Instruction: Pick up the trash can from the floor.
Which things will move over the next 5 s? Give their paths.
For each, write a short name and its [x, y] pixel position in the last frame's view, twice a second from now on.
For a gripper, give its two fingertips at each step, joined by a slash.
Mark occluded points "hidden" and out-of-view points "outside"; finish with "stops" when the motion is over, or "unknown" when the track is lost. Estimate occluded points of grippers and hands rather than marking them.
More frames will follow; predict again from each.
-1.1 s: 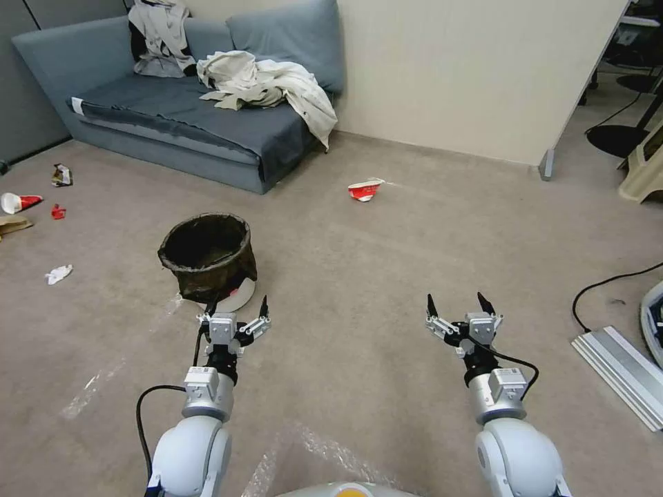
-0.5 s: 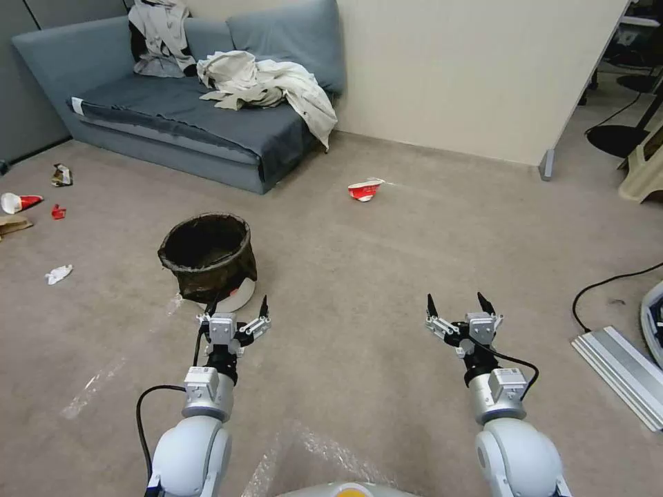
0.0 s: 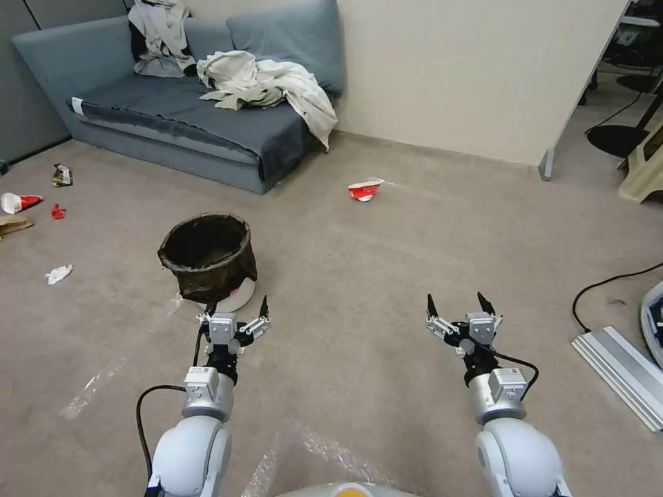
trash can with dark liner: [209, 261] [209, 261] [209, 261] [214, 260] [225, 258] [265, 249] [278, 249] [277, 260] [275, 273] [271, 288] [266, 311]
robot's left gripper: [220, 293]/[268, 296] [201, 282]/[257, 282] [170, 280]/[235, 277] [168, 283]/[233, 279] [176, 280]/[240, 278] [176, 281]/[240, 279] [171, 280]/[236, 277] [167, 281]/[232, 277] stops
robot's right gripper: [478, 290]/[429, 292] [505, 271]/[447, 269] [512, 273]/[452, 271] [514, 273]/[454, 271] [515, 272]/[455, 269] [515, 272]/[455, 269] [511, 272]/[452, 270] [508, 273]/[449, 272] [506, 273]/[447, 273] stops

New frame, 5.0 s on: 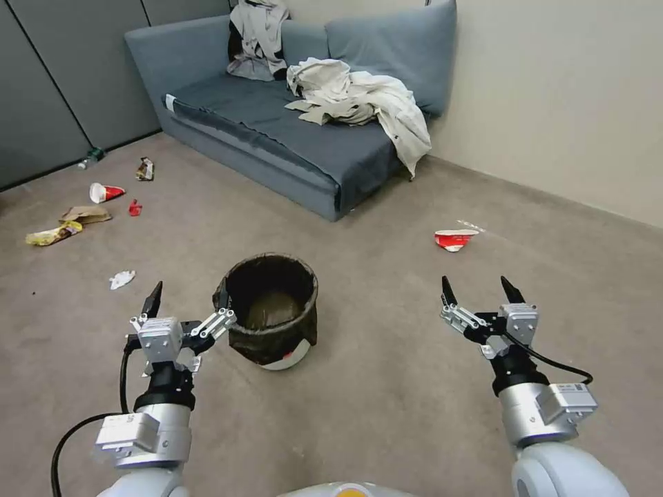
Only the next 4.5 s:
trash can with dark liner: [266, 311] [263, 330] [263, 330] [263, 330] [263, 330] [262, 330] [258, 326] [262, 312] [282, 296] [290, 295]
robot's left gripper: [163, 283]/[228, 279] [159, 286]/[219, 282] [173, 285]/[220, 282] [193, 294]/[235, 290] [186, 310]/[226, 305] [195, 314]/[227, 310] [209, 316]/[216, 314] [216, 286]/[218, 286] [234, 272]/[236, 272] [239, 272]/[241, 272]
robot's right gripper: [502, 274]/[444, 274] [507, 274]/[448, 273] [498, 278]/[442, 281] [488, 288]/[435, 291] [472, 286]/[422, 291] [469, 285]/[420, 290] [468, 283]/[419, 289] [468, 281]/[419, 287] [469, 278]/[420, 283] [470, 277]/[420, 281]

